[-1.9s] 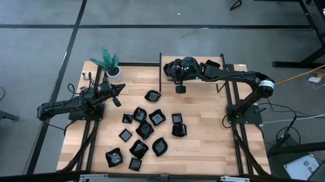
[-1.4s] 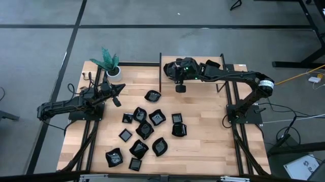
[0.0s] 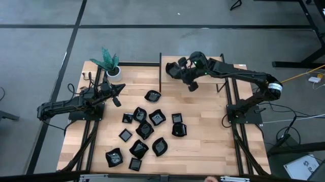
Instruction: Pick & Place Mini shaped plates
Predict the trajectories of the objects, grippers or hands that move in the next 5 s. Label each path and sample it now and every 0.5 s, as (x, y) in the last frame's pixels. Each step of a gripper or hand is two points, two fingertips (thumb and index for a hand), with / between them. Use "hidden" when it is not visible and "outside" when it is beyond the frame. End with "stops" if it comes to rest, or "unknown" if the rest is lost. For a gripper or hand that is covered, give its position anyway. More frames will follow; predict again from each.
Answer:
human hand: (205, 181)/(208, 177) (204, 174)/(205, 168) (202, 168)/(203, 163) (201, 164)/(202, 159) (201, 162)/(201, 158) outside outside outside outside outside outside
robot's right gripper: (175, 77)/(175, 77) (179, 78)/(179, 77) (176, 76)/(176, 76) (177, 75)/(177, 75) (177, 73)/(176, 72) (177, 73)/(176, 72) (175, 78)/(175, 77) (174, 87)/(173, 86) (179, 95)/(179, 94) (180, 99)/(180, 98) (179, 101)/(179, 100)

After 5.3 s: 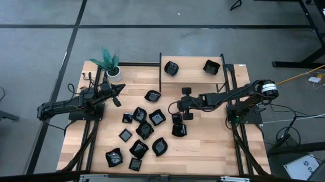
black wavy square dish: (157, 117) (157, 117) (157, 117) (157, 117) (157, 117) (158, 116) (158, 116) (159, 114) (164, 103) (171, 86) (181, 68)
robot's right gripper: (177, 103)/(177, 102) (169, 111)/(169, 109) (161, 120)/(160, 116) (160, 124)/(159, 120) (160, 126)/(159, 122) (160, 122)/(160, 121) (159, 121)/(159, 121) (160, 120)/(160, 120) (166, 109)/(166, 109) (173, 91)/(173, 91) (181, 75)/(181, 74)

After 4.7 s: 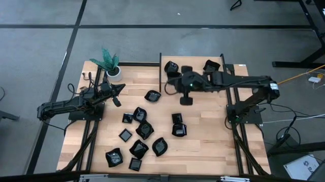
black wavy square dish: (175, 78) (181, 68) hidden hidden hidden hidden (212, 67) stops
robot's right gripper: (175, 84)/(175, 84) (185, 72)/(185, 71) (200, 66)/(200, 65) (210, 68)/(210, 68) (210, 68)/(210, 67) (205, 73)/(205, 73) (192, 78)/(193, 77) (186, 95)/(186, 94) (180, 120)/(180, 119) (188, 126)/(187, 125) (187, 127)/(187, 126)

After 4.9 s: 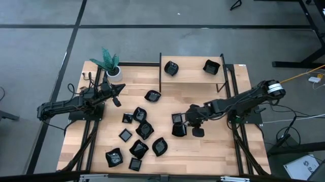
robot's right gripper: (188, 126)/(188, 125) (185, 124)/(185, 123) (185, 125)/(185, 124) (184, 126)/(184, 123) (184, 126)/(184, 123) (184, 126)/(184, 123) (183, 125)/(183, 124) (181, 124)/(181, 124) (179, 120)/(179, 120) (177, 114)/(177, 114) (180, 122)/(180, 122)

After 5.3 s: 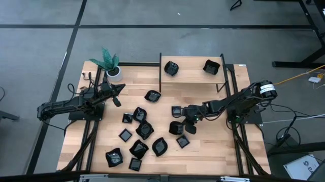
black curved dish: (176, 128) (177, 128) (177, 128) (177, 128) (176, 128) (175, 129) (174, 130) (164, 121) (155, 100) (159, 77) (164, 70)
robot's right gripper: (181, 124)/(181, 124) (182, 125)/(182, 123) (178, 123)/(178, 120) (180, 122)/(181, 119) (179, 124)/(180, 121) (179, 123)/(179, 122) (177, 123)/(177, 123) (166, 115)/(166, 115) (161, 94)/(161, 94) (167, 71)/(167, 71) (174, 63)/(174, 63)

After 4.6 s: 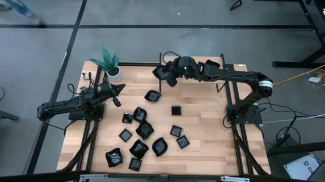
black curved dish: (160, 72) (165, 69) (169, 66) (172, 64) (171, 66) stops
robot's right gripper: (169, 69)/(169, 69) (174, 63)/(174, 63) (179, 61)/(179, 61) (180, 62)/(180, 62) (180, 65)/(180, 65) (178, 66)/(181, 65) (171, 76)/(174, 73) (166, 97)/(168, 94) (166, 113)/(167, 109) (168, 127)/(168, 123) (172, 123)/(172, 119)

